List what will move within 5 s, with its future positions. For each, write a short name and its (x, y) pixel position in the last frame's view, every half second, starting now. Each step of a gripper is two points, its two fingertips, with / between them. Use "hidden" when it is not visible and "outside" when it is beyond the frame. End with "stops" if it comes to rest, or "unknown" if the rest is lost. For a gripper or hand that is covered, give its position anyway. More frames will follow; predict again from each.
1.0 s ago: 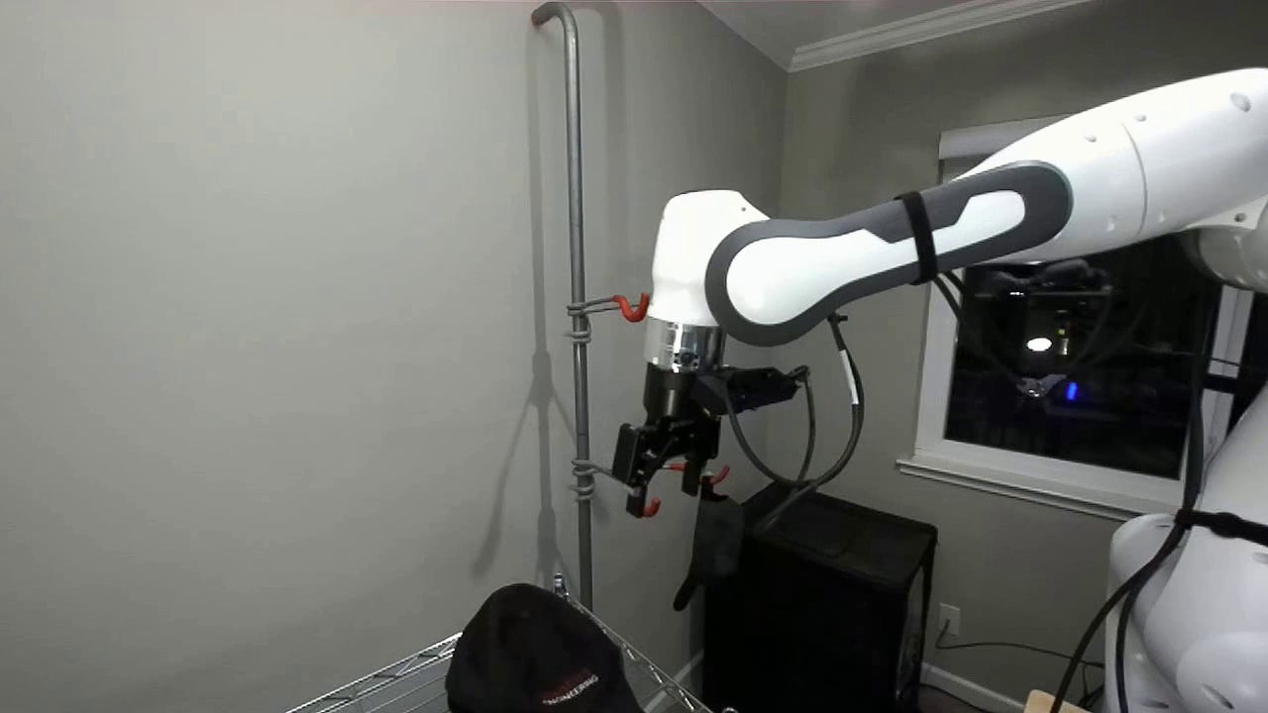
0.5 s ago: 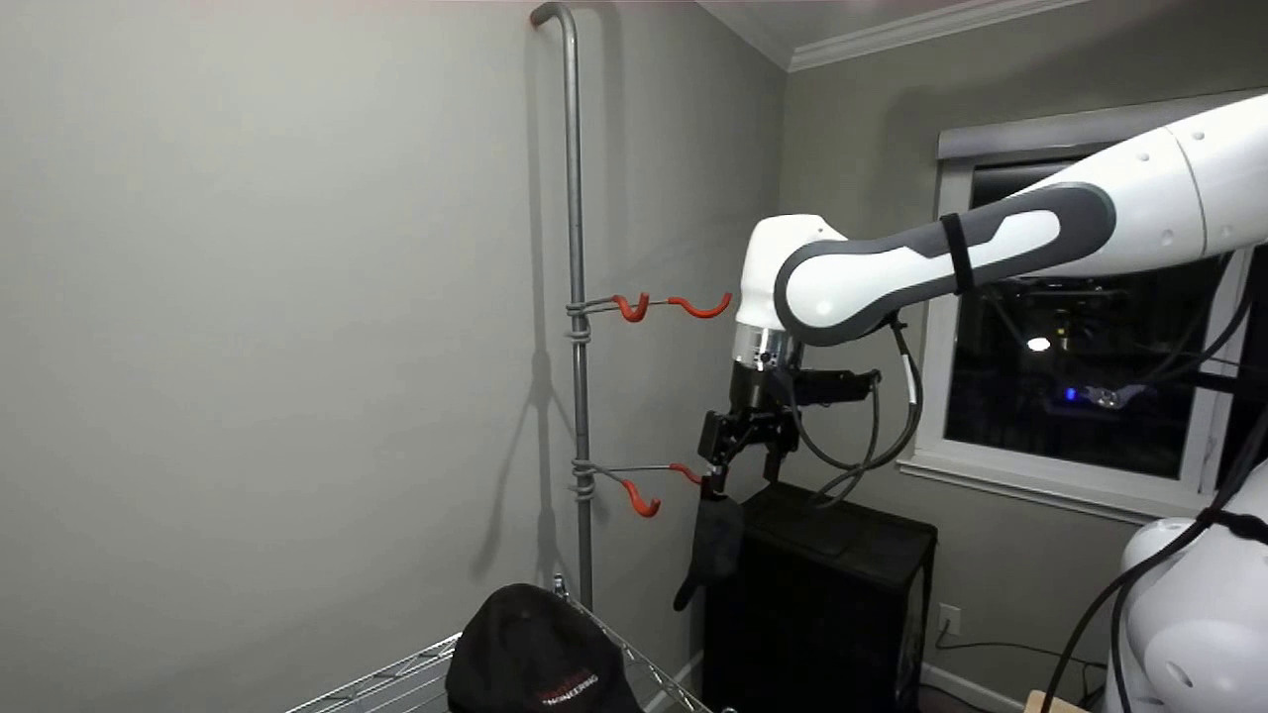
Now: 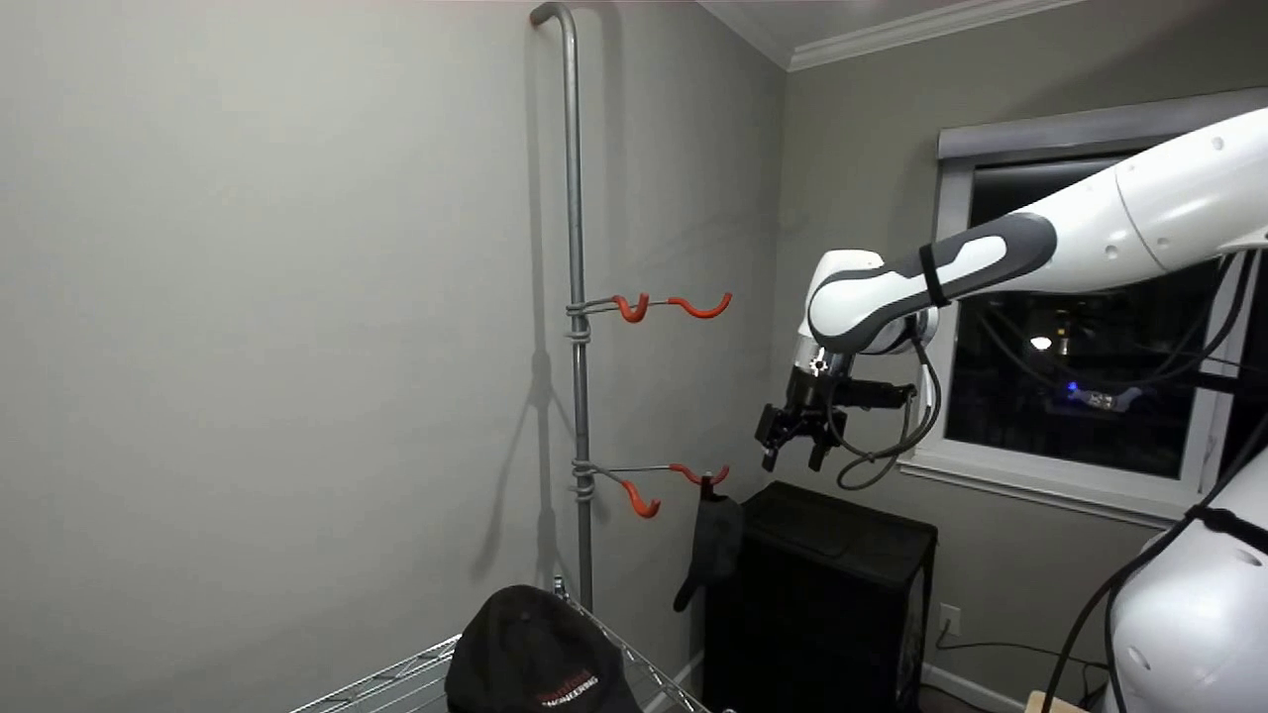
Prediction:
dark gray baseball cap: (711, 543) (711, 543) (711, 543) (711, 543) (711, 542) (713, 543) (715, 545) (717, 538) (732, 511) (760, 469) (768, 449)
gripper: (812, 469)/(769, 470) (813, 492)/(772, 493) (804, 529)/(764, 533) (773, 533)/(733, 534) (746, 538)/(708, 537) (735, 529)/(699, 530) (717, 512)/(696, 514) (708, 508)/(703, 508) (721, 479)/(720, 479) (752, 432)/(750, 433) (762, 403)/(761, 403)

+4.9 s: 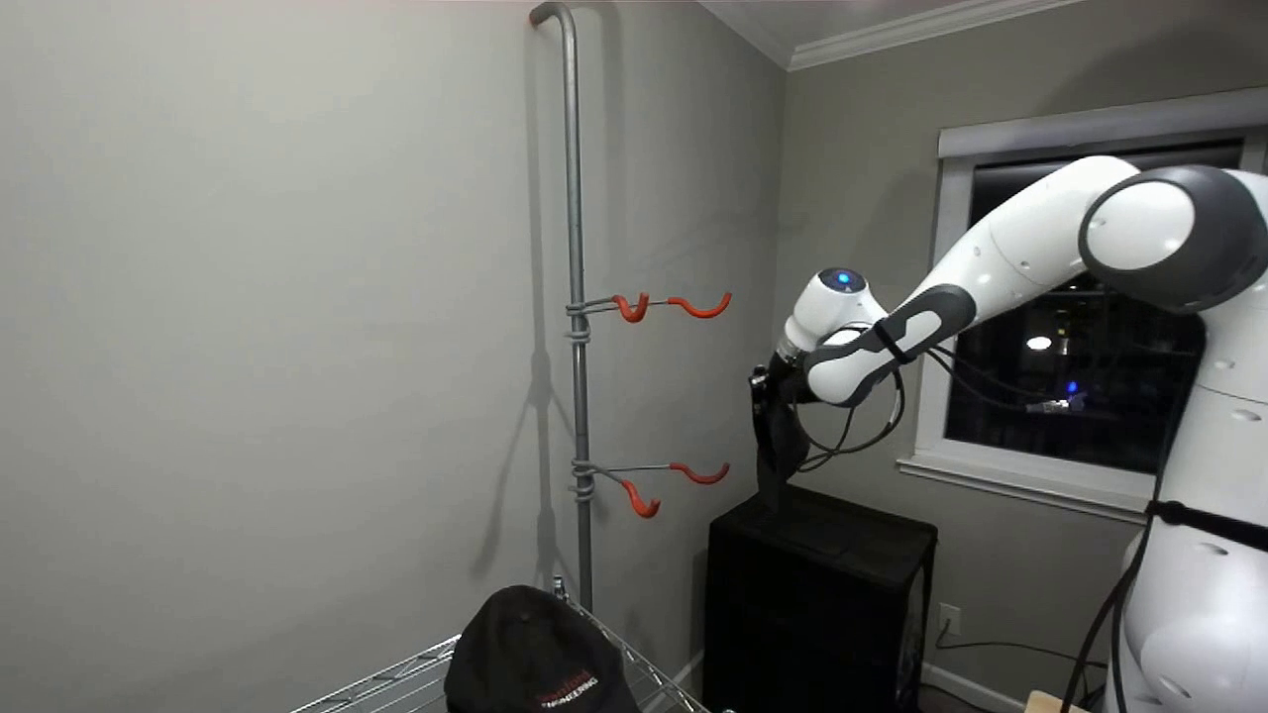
dark gray baseball cap: (779, 442) (740, 468) (723, 494) (696, 524) (651, 566) (606, 607) (571, 634) (554, 643) stops
gripper: (766, 407)/(765, 407) (722, 415)/(721, 416) (700, 435)/(698, 435) (671, 455)/(669, 455) (615, 493)/(613, 494) (556, 541)/(554, 543) (501, 586)/(499, 587) (490, 622)/(471, 632) (498, 600)/(441, 622) (504, 588)/(427, 614) (530, 543)/(452, 568)

